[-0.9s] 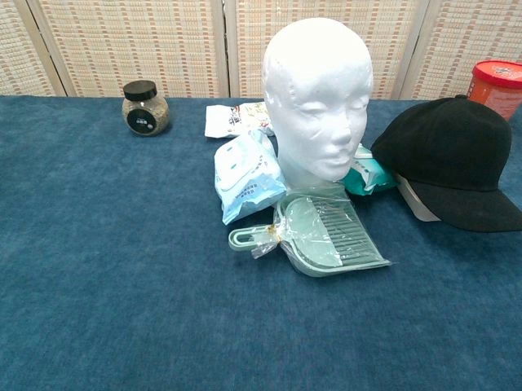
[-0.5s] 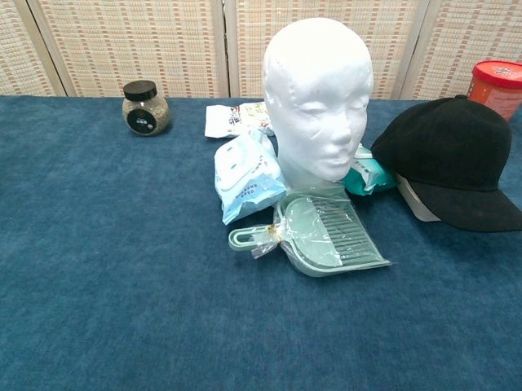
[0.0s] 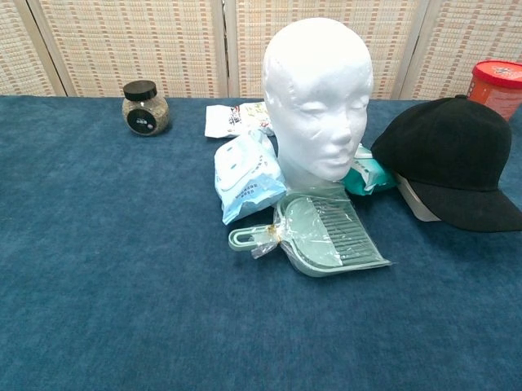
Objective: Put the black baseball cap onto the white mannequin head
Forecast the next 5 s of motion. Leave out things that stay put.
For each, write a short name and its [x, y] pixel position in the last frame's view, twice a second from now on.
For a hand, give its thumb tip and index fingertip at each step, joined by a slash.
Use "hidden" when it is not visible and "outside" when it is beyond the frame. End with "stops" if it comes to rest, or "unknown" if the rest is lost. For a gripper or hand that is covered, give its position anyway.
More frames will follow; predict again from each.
black baseball cap: [453, 160] [453, 160] [453, 160] [453, 160] [453, 160] [451, 157] [449, 151] [450, 148] [451, 142] [462, 134] [469, 124]
five-fingered robot hand: outside outside [520, 240]/[519, 190] [512, 242]/[496, 191] [510, 239]/[492, 191] [507, 230]/[494, 183] [511, 213]/[503, 165] [518, 203]/[512, 137] [520, 190]/[515, 130] [520, 168]/[518, 125] outside

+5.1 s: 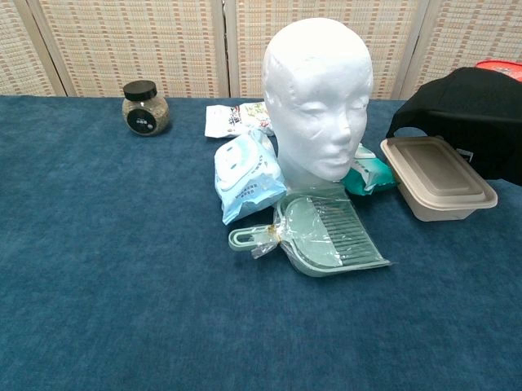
black baseball cap: [471, 122] [481, 99] [486, 56] [458, 16] [391, 4] [333, 10] [312, 31] [316, 51] [323, 73] [324, 78] [324, 78]
five-fingered robot hand: outside outside outside outside [414, 0]/[416, 0] [369, 0]/[371, 0] [359, 51]/[371, 29] [367, 90]/[367, 65] [383, 122]/[387, 101] [409, 148]/[341, 70] [481, 144]/[400, 30]

